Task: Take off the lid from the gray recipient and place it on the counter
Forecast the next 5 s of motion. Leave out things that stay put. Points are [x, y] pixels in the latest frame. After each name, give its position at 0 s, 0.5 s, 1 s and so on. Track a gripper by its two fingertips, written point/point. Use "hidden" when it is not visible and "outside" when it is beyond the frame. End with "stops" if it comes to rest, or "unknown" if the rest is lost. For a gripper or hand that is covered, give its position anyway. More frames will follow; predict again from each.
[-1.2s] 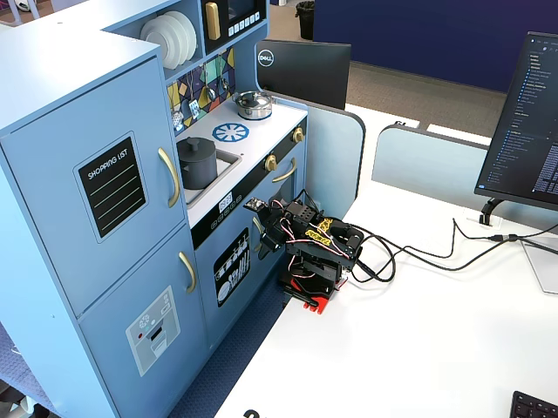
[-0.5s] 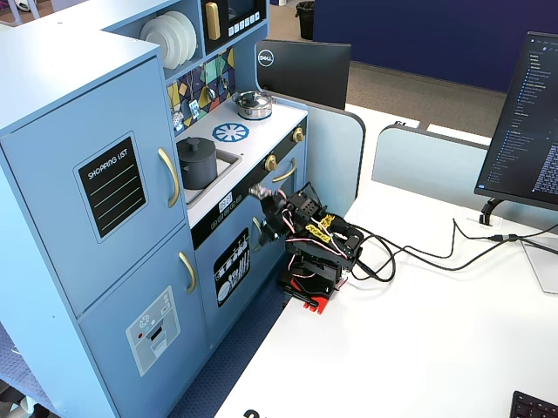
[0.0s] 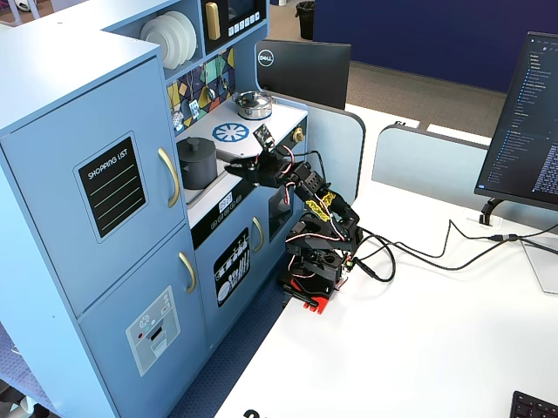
gray pot lid: [195, 148] [195, 148] [195, 148] [195, 148] [195, 145] [203, 132] [244, 122] [248, 134] [245, 141] stops
black robot gripper: [224, 168]/[230, 161] [199, 149]/[212, 139] [188, 151]/[201, 141] [184, 152]/[195, 143] [187, 145]/[193, 140] [197, 130]/[202, 125] [240, 118]/[247, 116] [242, 130]/[250, 128] [240, 138]/[248, 135] [233, 132]/[249, 128] [227, 126]/[250, 120]

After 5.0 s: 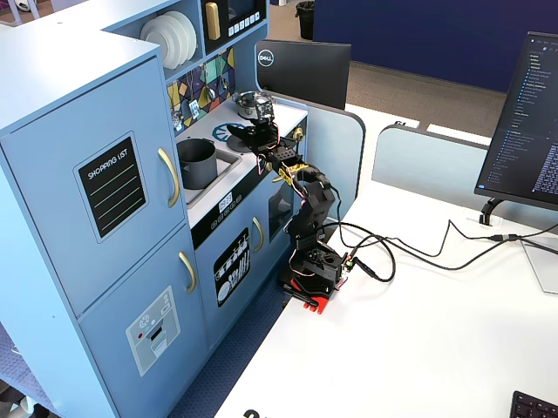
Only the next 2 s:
black robot gripper: [227, 126]/[250, 120] [248, 190]/[257, 189] [260, 248]/[262, 248] [261, 259]/[262, 260] [261, 256]/[262, 258]

